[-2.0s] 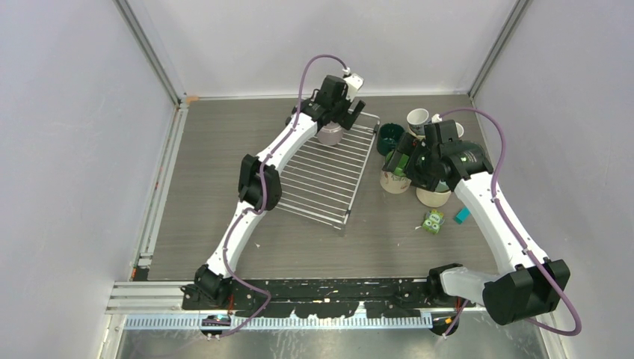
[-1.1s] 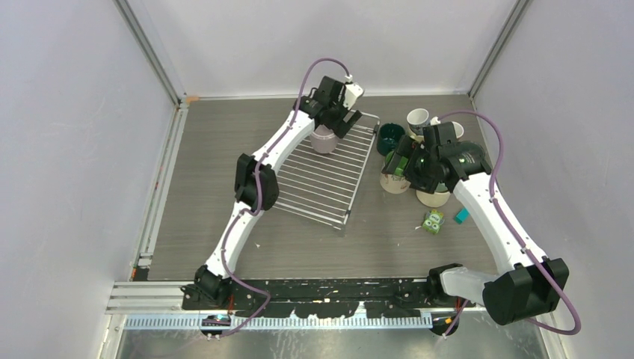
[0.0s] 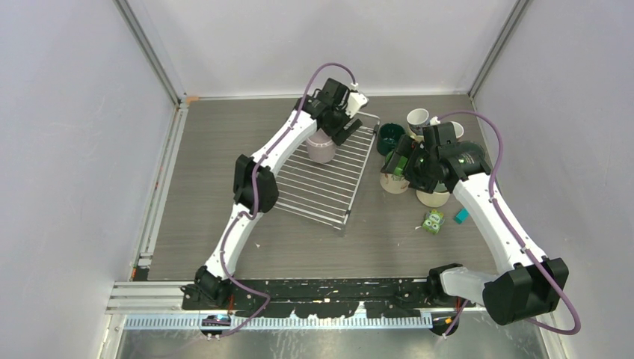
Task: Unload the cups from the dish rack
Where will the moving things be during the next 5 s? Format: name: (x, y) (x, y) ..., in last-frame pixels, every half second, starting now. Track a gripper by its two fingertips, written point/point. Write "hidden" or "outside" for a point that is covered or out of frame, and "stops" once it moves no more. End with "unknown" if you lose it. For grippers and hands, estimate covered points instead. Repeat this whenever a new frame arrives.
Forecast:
pink mug: (321, 147) (320, 149) (320, 151) (320, 151) (320, 152) (319, 152) (315, 154) (313, 154) (307, 150) (300, 148) (298, 150)
robot's left gripper: (330, 126)/(345, 142) (333, 127)/(347, 143) (335, 127)/(344, 139) (337, 129)/(344, 139) (339, 135)/(345, 142) (339, 135)/(344, 142) (334, 140)/(338, 146) (333, 141)/(337, 146) (326, 132)/(329, 135) (321, 129)/(325, 132) (314, 129)/(318, 132)
robot's right gripper: (383, 170)/(409, 184) (383, 170)/(409, 184) (383, 170)/(409, 184) (383, 171)/(409, 184) (383, 172)/(409, 186) (383, 172)/(409, 186) (383, 172)/(409, 186) (382, 172)/(408, 185) (372, 161)/(396, 176) (363, 160)/(386, 173) (359, 161)/(383, 173)

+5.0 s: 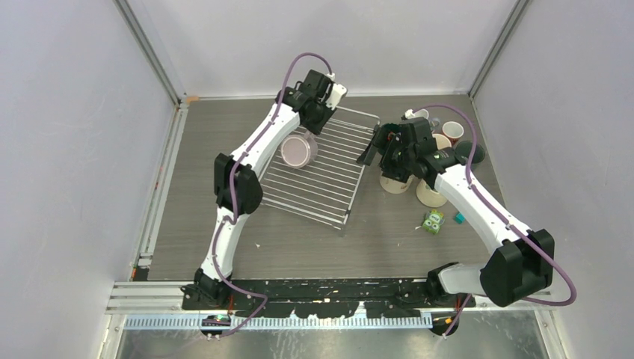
pink mug: (298, 150) (297, 150) (295, 149) (293, 149) (292, 150) (291, 149) (294, 148) (318, 154) (334, 152) (342, 153) (347, 154)
robot's left gripper: (314, 129)/(318, 132) (312, 128)/(316, 131) (311, 127)/(315, 130) (307, 127)/(312, 131) (303, 133)/(306, 136) (301, 132)/(305, 135) (305, 128)/(309, 131) (328, 131)/(332, 133) (343, 129)/(345, 130) (353, 127)/(354, 129) (358, 123)/(358, 125)
robot's right gripper: (359, 161)/(383, 173) (359, 161)/(383, 173) (359, 163)/(383, 175) (359, 164)/(383, 176) (359, 165)/(383, 178) (359, 165)/(383, 176) (353, 153)/(377, 161) (341, 145)/(358, 147) (340, 144)/(351, 145) (346, 148)/(348, 148) (347, 153)/(349, 153)

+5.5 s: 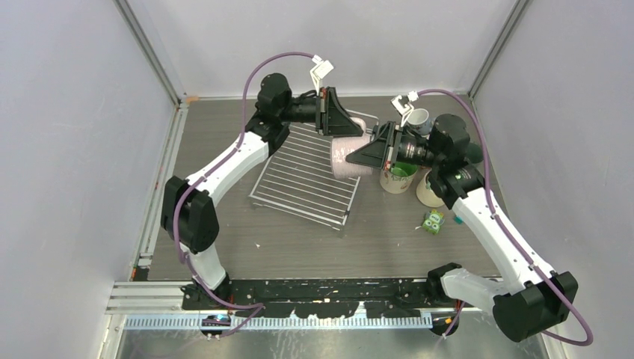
pink mug: (353, 155) (361, 158) (376, 163) (415, 171) (459, 177) (478, 183) (478, 188) (478, 190) (474, 194) stops
robot's left gripper: (362, 129)/(362, 130) (358, 119)/(365, 124) (327, 109)/(347, 109) (323, 130)/(348, 133) (321, 155)/(347, 163) (326, 163)/(353, 173) (330, 169)/(356, 180) (332, 172)/(358, 184) stops
robot's right gripper: (347, 158)/(348, 158) (350, 160)/(351, 160) (366, 161)/(368, 162) (403, 164)/(407, 165) (463, 162)/(466, 165) (476, 169)/(478, 171) (476, 173)/(478, 175) (475, 173)/(477, 176) (469, 179)/(471, 182) (466, 179)/(468, 182) (461, 177)/(468, 189)

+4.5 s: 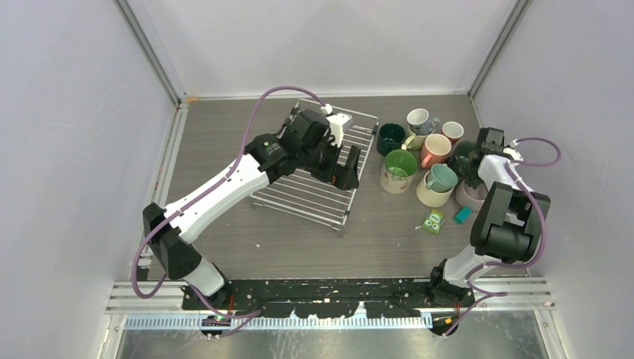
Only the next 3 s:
robot's left gripper: (332, 173)/(358, 185) (332, 175)/(358, 187) (332, 175)/(358, 187) (318, 164)/(346, 176) (292, 163)/(323, 170) (283, 161)/(315, 166) (282, 160)/(314, 166)
robot's right gripper: (466, 179)/(468, 182) (461, 177)/(468, 189) (467, 164)/(482, 189) (443, 128)/(467, 151) (382, 135)/(412, 148) (365, 143)/(397, 150) (367, 142)/(398, 148)

